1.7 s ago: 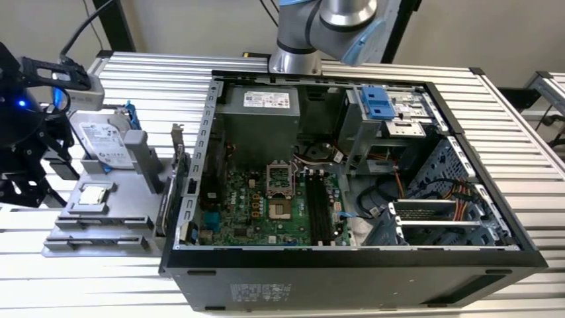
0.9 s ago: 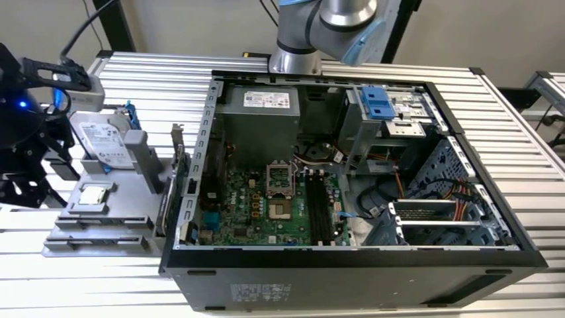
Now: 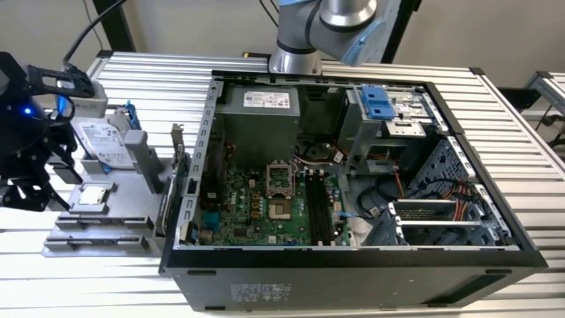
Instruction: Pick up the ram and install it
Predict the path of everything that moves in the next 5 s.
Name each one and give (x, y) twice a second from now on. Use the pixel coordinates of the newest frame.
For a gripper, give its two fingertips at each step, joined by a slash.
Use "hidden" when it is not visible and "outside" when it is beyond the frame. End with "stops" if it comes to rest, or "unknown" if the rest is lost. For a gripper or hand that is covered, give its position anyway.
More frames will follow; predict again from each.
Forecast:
gripper: (76, 164)/(49, 220) (77, 166)/(50, 222) (78, 168)/(51, 224) (79, 171)/(52, 226) (79, 173)/(53, 228) (80, 174)/(54, 230) (81, 176)/(55, 231) (81, 177)/(56, 232) (82, 177)/(56, 233) stops

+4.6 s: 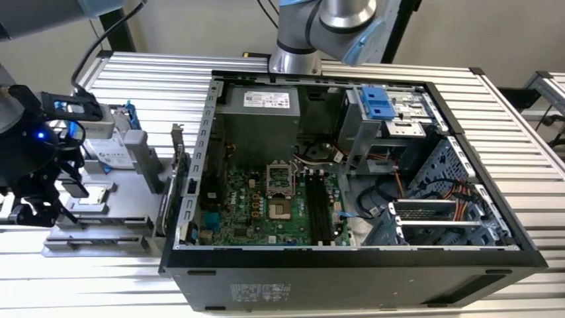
gripper: (83, 179)/(58, 234) (84, 182)/(58, 237) (83, 186)/(58, 242) (82, 190)/(57, 247) (81, 195)/(56, 253) (81, 199)/(56, 257) (81, 199)/(56, 258) (81, 199)/(56, 258) (82, 201)/(56, 259) (82, 203)/(57, 262) (84, 206)/(60, 264)

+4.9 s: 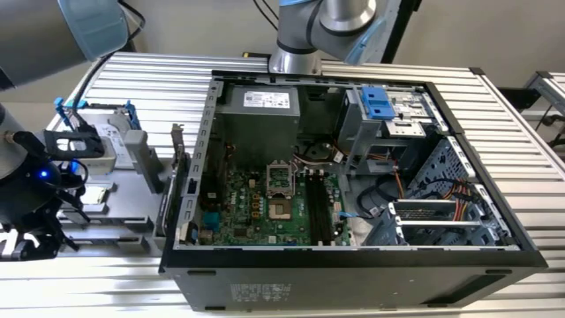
gripper: (84, 206)/(59, 264) (86, 206)/(62, 264) (88, 206)/(65, 263) (89, 207)/(66, 263) (89, 207)/(66, 263) (90, 208)/(67, 264) (90, 209)/(68, 265) (91, 210)/(69, 265) (93, 211)/(71, 266) (95, 209)/(74, 263) (97, 211)/(76, 265)

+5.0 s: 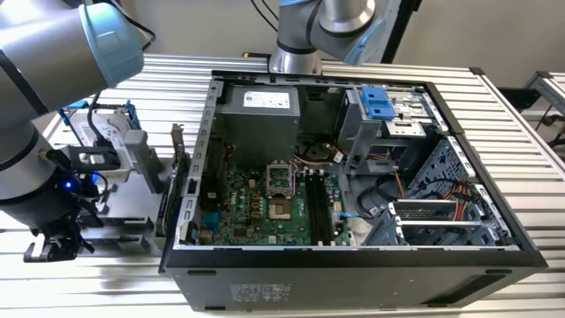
gripper: (97, 211)/(76, 265) (99, 211)/(79, 264) (101, 211)/(81, 263) (101, 211)/(81, 264) (101, 211)/(82, 264) (101, 211)/(82, 264) (101, 211)/(82, 264) (101, 211)/(82, 264) (95, 239)/(95, 239) stops

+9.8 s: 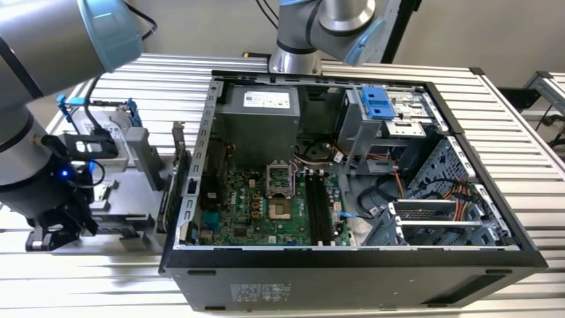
RAM stick: (88, 231) (87, 229) (86, 228) (85, 227) (85, 226) (83, 225) (82, 223) (81, 222) (80, 220) stops
gripper: (89, 232)/(89, 232) (88, 230)/(88, 230) (87, 230)/(87, 230) (86, 229)/(86, 229) (86, 228)/(86, 228) (85, 227)/(85, 227) (83, 226)/(83, 226) (82, 224)/(82, 224) (81, 223)/(81, 223) stops

